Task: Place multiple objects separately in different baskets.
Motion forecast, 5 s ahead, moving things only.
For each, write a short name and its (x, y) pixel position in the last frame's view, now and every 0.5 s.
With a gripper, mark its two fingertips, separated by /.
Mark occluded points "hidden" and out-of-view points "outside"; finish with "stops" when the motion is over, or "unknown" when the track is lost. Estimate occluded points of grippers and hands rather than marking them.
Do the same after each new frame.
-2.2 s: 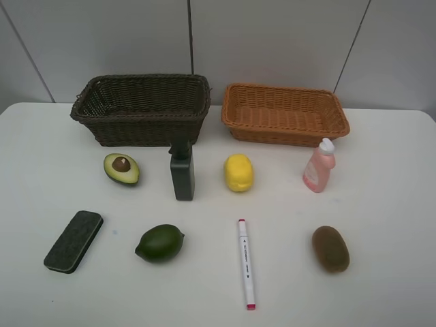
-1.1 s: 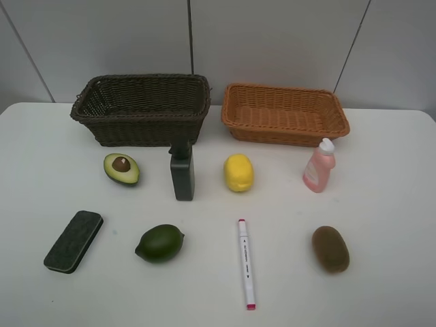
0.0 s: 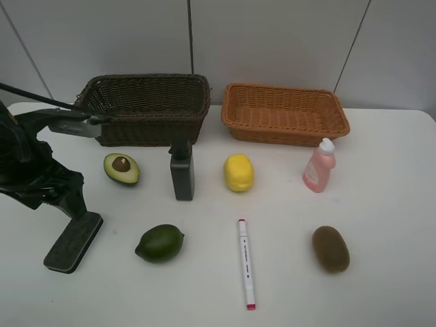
black board eraser: (74, 242) (74, 242) (71, 244) (65, 233) (91, 147) (127, 84) (145, 108) stops
left gripper: (34, 208)/(80, 219) (48, 219)/(90, 229) (56, 231)/(94, 242) (60, 221)/(89, 228) (80, 136)/(110, 140) (114, 76)/(141, 77) (112, 72)/(149, 69) (104, 70)/(146, 64) (106, 88)/(157, 78) (137, 140)/(188, 139) (154, 165)/(201, 168)

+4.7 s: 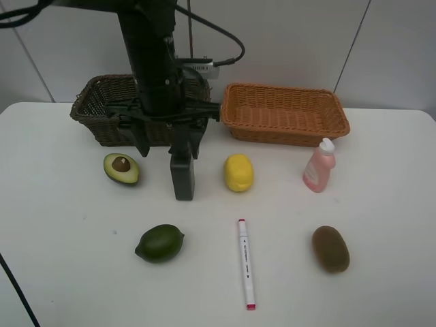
black bottle: (182, 171) (182, 171) (176, 173) (193, 121) (173, 83) (162, 77) (160, 89) (158, 101) stops
left gripper: (144, 157)/(195, 159) (159, 170)/(204, 173) (161, 176)/(189, 177) (176, 118)/(205, 122) (161, 83)/(184, 83) (142, 83)/(168, 81) (125, 101)/(159, 98) (107, 118)/(151, 116) (102, 143)/(146, 136) (100, 171)/(141, 158) (106, 178)/(144, 161)

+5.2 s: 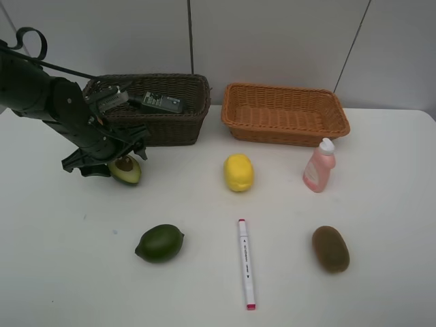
avocado half: (125, 169) (124, 169) (122, 170) (115, 164) (161, 139) (208, 114) (243, 96) (243, 102) (243, 108) stops
left gripper: (110, 176)/(146, 159) (106, 186)/(143, 169) (106, 190)/(141, 174) (107, 178)/(134, 168) (152, 150)/(179, 142) (196, 123)/(225, 117) (227, 98)/(257, 95) (211, 85)/(248, 83) (196, 72)/(238, 71) (178, 128)/(213, 133) (161, 197)/(185, 208)

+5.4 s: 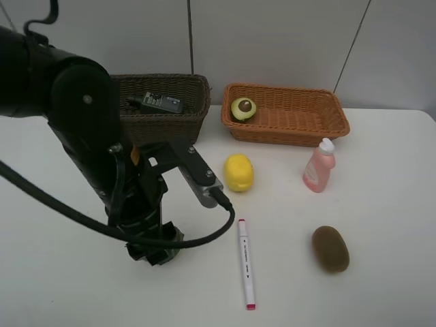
dark green lime: (159, 243) (159, 243) (159, 243) (159, 243) (165, 229) (233, 144) (276, 110) (269, 105) stops
left gripper: (148, 247)/(166, 263) (147, 248)/(170, 265) (146, 244)/(171, 265) (147, 236)/(171, 263) (154, 217)/(178, 246) (220, 136)/(247, 155) (265, 106)/(286, 114) (257, 86)/(287, 94) outside outside outside

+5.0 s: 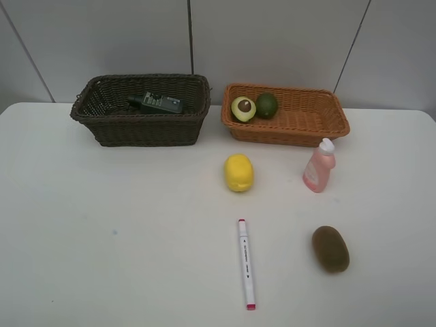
pink bottle with white cap: (320, 167) (320, 167) (320, 167) (320, 167) (320, 167) (320, 167) (320, 167) (320, 167) (320, 167) (319, 166) (314, 147)
right gripper: outside outside outside outside outside outside (386, 166)/(435, 170) (341, 151)/(390, 155) (309, 155)/(352, 153) (302, 177)/(342, 172) (301, 159)/(332, 155)

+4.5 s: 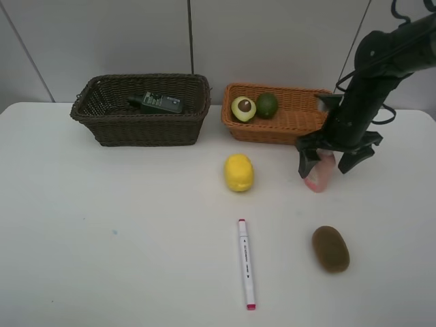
pink bottle with white cap: (320, 167) (314, 148) (308, 129) (295, 113) (252, 106) (209, 100) (186, 102) hidden (189, 108) stops
right gripper: (302, 178)/(342, 173) (301, 159)/(333, 155) (300, 141)/(323, 138) (289, 124)/(307, 121) (244, 114)/(263, 112) (198, 104)/(219, 103) (170, 102)/(200, 100) (182, 119)/(223, 113) (202, 155)/(246, 143) (214, 185)/(254, 168) (215, 197)/(252, 179)

